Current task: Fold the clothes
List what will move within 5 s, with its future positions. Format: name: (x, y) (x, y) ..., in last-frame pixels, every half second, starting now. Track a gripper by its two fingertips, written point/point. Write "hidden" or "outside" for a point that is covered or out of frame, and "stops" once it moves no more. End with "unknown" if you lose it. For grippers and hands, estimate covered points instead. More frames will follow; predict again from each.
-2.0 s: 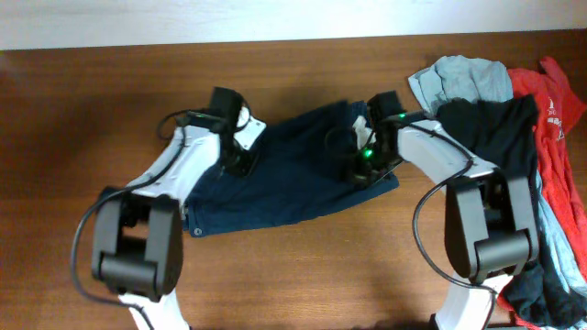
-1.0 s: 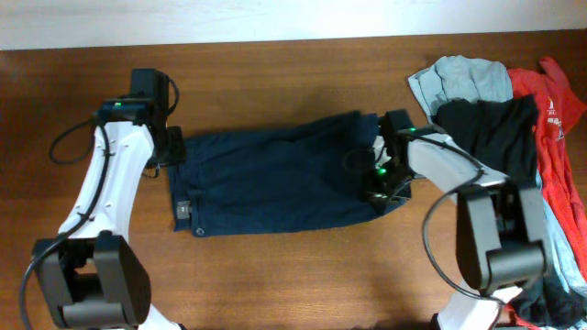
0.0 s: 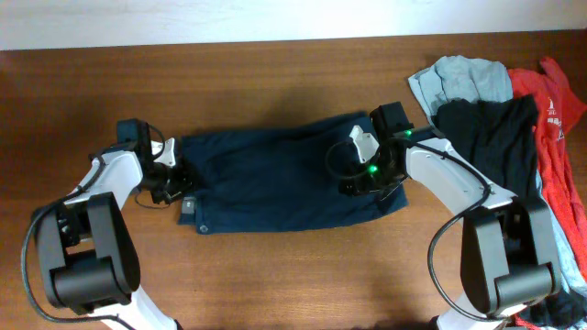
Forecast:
navy blue shorts: (289, 178) (289, 178) (278, 175) (314, 185) (288, 178) (266, 171) (302, 175) (319, 176) (328, 175) (336, 173) (337, 173)
robot's left gripper: (193, 193)/(207, 185) (195, 197)/(196, 197) (214, 146)/(215, 146) (234, 139)/(235, 139) (221, 126)/(222, 126) (222, 127)/(224, 127) (264, 134)/(266, 134) (319, 156)/(321, 156) (335, 157)/(337, 157) (366, 166)/(373, 167) (364, 157)/(375, 159)
robot's right gripper: (340, 190)/(354, 188) (345, 197)/(356, 196) (337, 200)/(351, 200) (336, 200)/(351, 200) (282, 181)/(286, 181) (255, 182)/(260, 181) (362, 158)/(368, 160) (399, 174)/(407, 178) (384, 192)/(392, 196) stops

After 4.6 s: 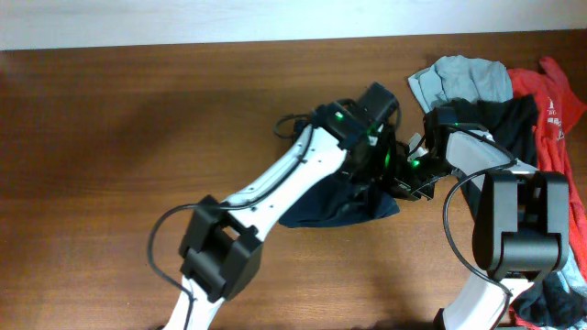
navy blue shorts: (338, 173) (337, 173) (337, 173) (337, 172) (337, 173) (339, 173) (339, 174) (340, 175) (328, 171) (316, 169) (328, 183)
robot's left gripper: (369, 171)/(376, 172) (363, 153)/(374, 155) (343, 140)/(364, 144) (291, 139)/(310, 145) (294, 134)/(299, 136) (283, 133)/(296, 139) (288, 129)/(308, 141) (303, 125)/(325, 142) (312, 141)/(313, 141) (273, 155)/(276, 155) (289, 170)/(293, 171)
robot's right gripper: (381, 191)/(389, 195) (382, 192)/(389, 196) (380, 194)/(390, 199) (403, 173)/(416, 180) (347, 190)/(364, 189) (363, 200)/(377, 199) (362, 199)/(379, 199) (362, 200)/(379, 199) (370, 204)/(377, 204) (351, 194)/(352, 194) (347, 200)/(348, 200)

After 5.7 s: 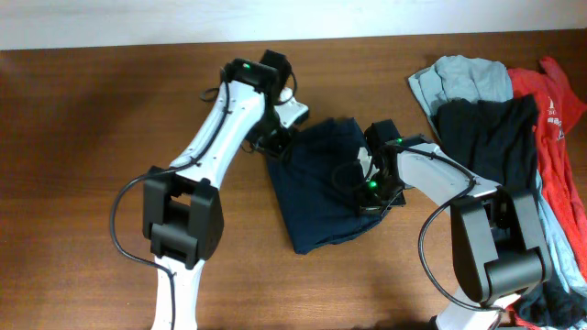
navy blue shorts: (328, 183) (328, 183) (328, 183) (329, 184) (330, 185) (327, 186) (325, 187) (327, 183) (274, 172) (132, 161) (104, 160)
robot's left gripper: (279, 157)/(290, 162) (245, 169)/(251, 171) (235, 162)/(246, 161) (283, 166)/(293, 171) (281, 192)/(290, 195) (258, 179)/(279, 182) (256, 208)/(288, 190) (291, 214)/(313, 194) (239, 177)/(239, 176) (113, 194)/(113, 193) (116, 215)/(122, 179)
robot's right gripper: (363, 212)/(364, 212) (362, 212)/(364, 212) (349, 208)/(366, 207) (352, 169)/(352, 169) (374, 150)/(375, 150) (391, 165)/(402, 168) (376, 171)/(402, 179) (376, 171)/(402, 179) (376, 175)/(402, 183) stops

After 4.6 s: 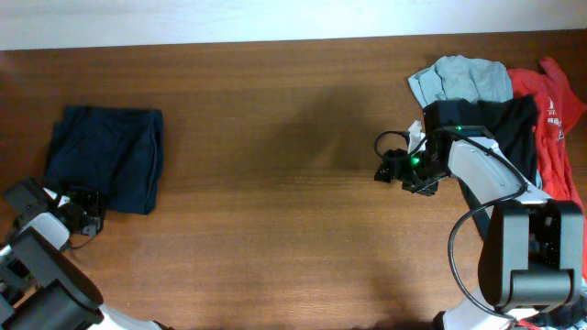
robot's left gripper: (109, 199)/(109, 198) (122, 217)/(135, 182) (132, 143)/(183, 149) (135, 146)/(187, 154) (135, 147)/(187, 154) (134, 147)/(187, 154) (134, 147)/(187, 154) (132, 148)/(185, 155) (155, 205)/(203, 212) stops
robot's right gripper: (376, 178)/(402, 186) (369, 165)/(393, 173) (382, 130)/(418, 126) (387, 135)/(427, 125) (395, 147)/(442, 134) (398, 237)/(444, 221) (392, 239)/(435, 225) stops

